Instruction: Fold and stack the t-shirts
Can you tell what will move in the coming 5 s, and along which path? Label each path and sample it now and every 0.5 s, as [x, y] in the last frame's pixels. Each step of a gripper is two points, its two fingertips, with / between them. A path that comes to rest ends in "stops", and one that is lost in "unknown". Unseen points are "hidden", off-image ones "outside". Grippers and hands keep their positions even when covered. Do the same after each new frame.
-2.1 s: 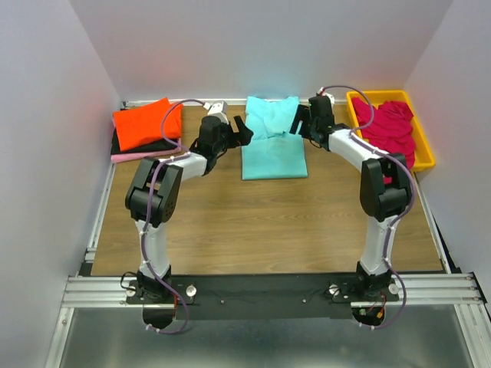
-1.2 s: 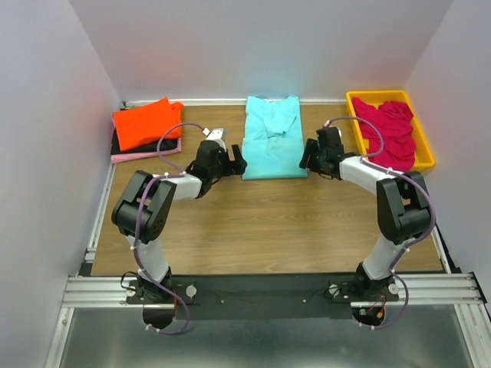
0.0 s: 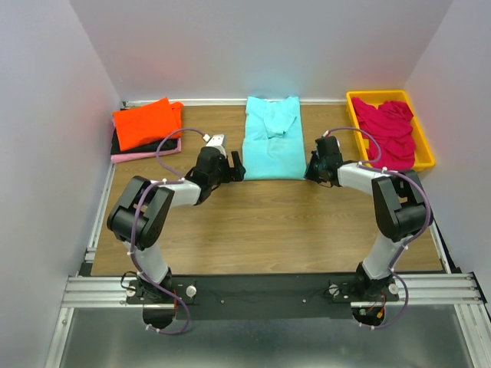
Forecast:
turquoise t-shirt: [274, 140] [274, 140] [274, 140] [275, 140] [277, 141] [276, 141] [273, 143] [274, 152] [277, 165] [279, 165] [280, 162]
robot's left gripper: [225, 170]/[244, 170] [236, 172]/[249, 173] [240, 173]/[247, 173] [244, 175]/[251, 176] [244, 176]/[249, 176] [246, 176]/[246, 176] [245, 180]/[245, 180] [251, 178]/[251, 178] [255, 183]/[255, 183] [260, 190]/[260, 190] [261, 181]/[261, 181]
robot's right gripper: [306, 176]/[306, 176] [306, 175]/[306, 175] [306, 176]/[306, 176] [306, 177]/[306, 177] [306, 179]/[309, 180] [307, 181]/[308, 181] [306, 183]/[306, 183] [311, 171]/[311, 171] [318, 173]/[318, 173] [321, 165]/[321, 165] [319, 151]/[319, 151]

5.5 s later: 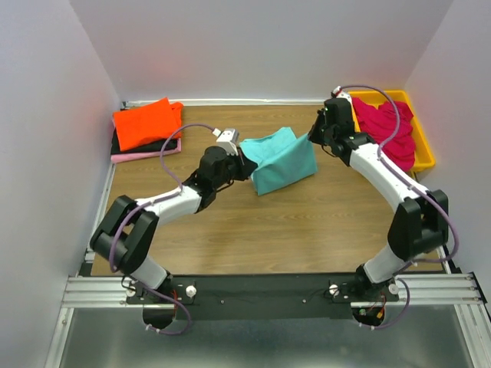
turquoise t-shirt: [281, 159] [269, 143] [269, 143] [269, 143] [271, 147] [277, 156] [280, 162] [281, 162] [283, 165] [271, 156] [248, 149]
robot's left gripper: [256, 163]/[256, 163] [226, 128]/[244, 124] [225, 146]/[243, 143] [229, 153]/[246, 150] [231, 156]/[248, 154] [238, 173]/[255, 172] [251, 174]/[268, 174] [256, 174]/[265, 173] [262, 172]/[262, 172] [248, 154]/[248, 154] [220, 150]/[220, 150]
robot's right gripper: [311, 133]/[311, 133] [278, 105]/[295, 110] [274, 123]/[289, 126] [269, 134]/[283, 136] [270, 148]/[284, 151] [278, 166]/[293, 169] [276, 172]/[291, 175] [275, 173]/[291, 175] [276, 178]/[292, 180] [278, 165]/[295, 166] [280, 164]/[298, 165]

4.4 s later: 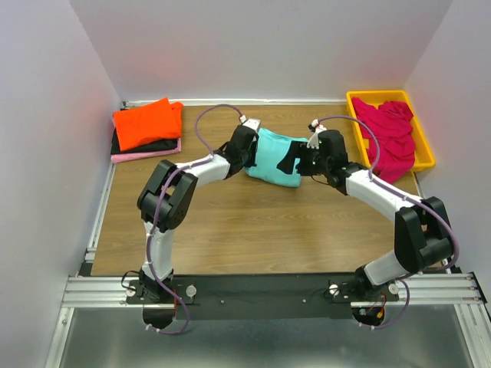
turquoise t-shirt: [275, 158] [251, 150] [234, 143] [207, 129] [180, 119] [166, 110] [158, 109] [152, 110] [149, 114] [147, 118] [146, 119]
robot's left gripper: [251, 158]/[251, 158] [225, 152]/[225, 152] [206, 137]/[206, 137] [186, 116]/[186, 116] [165, 104]/[165, 104] [141, 100]/[141, 100] [128, 100]/[128, 100] [121, 108]/[121, 108] [115, 120]/[123, 119] [102, 118]/[126, 113] [140, 126]/[166, 120]
robot's right gripper: [278, 166]/[295, 167] [280, 165]/[297, 165] [280, 165]/[298, 165] [280, 166]/[298, 167] [280, 167]/[298, 168] [281, 168]/[298, 169] [281, 169]/[299, 170] [282, 169]/[299, 169] [282, 169]/[299, 169] [282, 169]/[300, 169] [286, 166]/[305, 167]

